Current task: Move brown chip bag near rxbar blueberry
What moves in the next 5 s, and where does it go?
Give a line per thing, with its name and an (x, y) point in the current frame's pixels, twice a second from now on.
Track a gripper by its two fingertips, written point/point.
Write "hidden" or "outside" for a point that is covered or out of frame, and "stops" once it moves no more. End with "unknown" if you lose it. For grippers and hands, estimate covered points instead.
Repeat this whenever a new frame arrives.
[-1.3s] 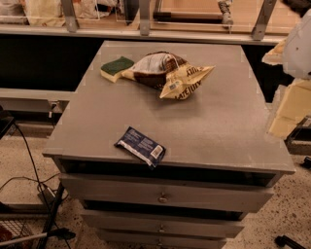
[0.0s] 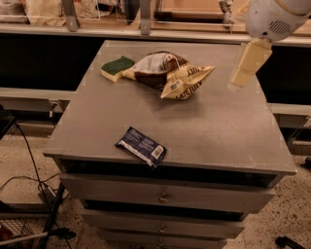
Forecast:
brown chip bag: (166, 75) (166, 75) (166, 75) (166, 75) (166, 75) (167, 75) (168, 74) (171, 73) (175, 68) (178, 60) (178, 57)
robot gripper with yellow fingers: (234, 88)/(233, 16) (215, 76)/(215, 12) (202, 74)/(203, 16) (191, 79)/(196, 24) (184, 82)/(189, 34) (181, 77)/(184, 49) (182, 72)/(183, 60) (184, 68)/(185, 58) (186, 58)/(185, 50) (186, 47)/(185, 40) (185, 40)/(183, 33)

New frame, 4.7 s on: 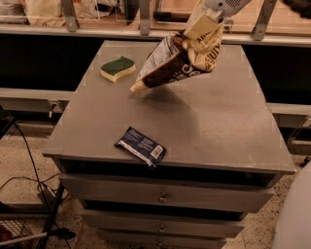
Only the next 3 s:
brown chip bag: (179, 58) (176, 59) (170, 66) (160, 76) (155, 81) (164, 99) (172, 117)
robot gripper with yellow fingers: (187, 43)/(185, 36) (183, 42)/(181, 35) (176, 47)/(174, 39) (166, 56)/(163, 48) (162, 61)/(159, 52) (167, 67)/(160, 38) (172, 74)/(160, 23)

